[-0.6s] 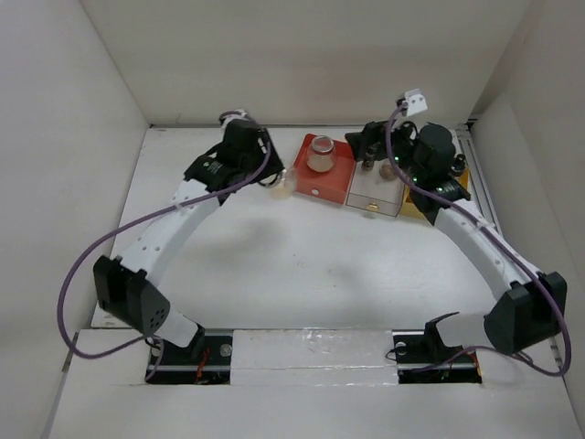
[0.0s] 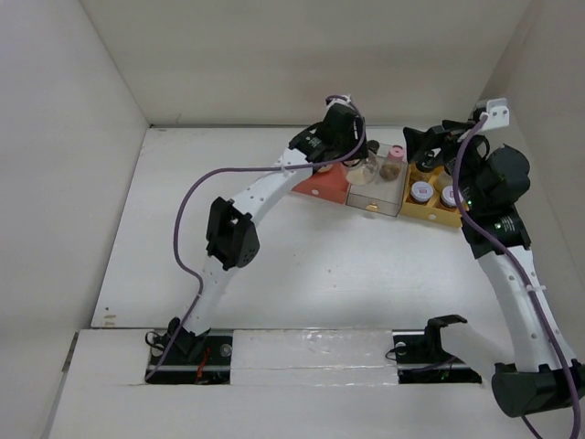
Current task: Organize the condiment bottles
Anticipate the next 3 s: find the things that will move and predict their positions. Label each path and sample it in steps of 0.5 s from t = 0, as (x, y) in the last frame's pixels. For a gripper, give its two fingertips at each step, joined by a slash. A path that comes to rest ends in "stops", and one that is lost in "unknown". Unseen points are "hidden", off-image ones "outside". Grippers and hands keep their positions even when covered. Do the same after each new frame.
glass jar with beige powder: (361, 169) (379, 173) (379, 181) (379, 185) stops
robot's left gripper: (345, 153)/(367, 150) (364, 157)/(386, 157) (372, 164)/(393, 169) (372, 170)/(392, 178) (368, 164)/(397, 175) (360, 149)/(394, 159) (279, 132)/(320, 123)
robot's right gripper: (405, 127)/(440, 120) (400, 135)/(434, 128) (399, 135)/(432, 129) (399, 137)/(433, 131) (399, 140)/(432, 135) (419, 117)/(456, 112) (426, 122)/(465, 115)

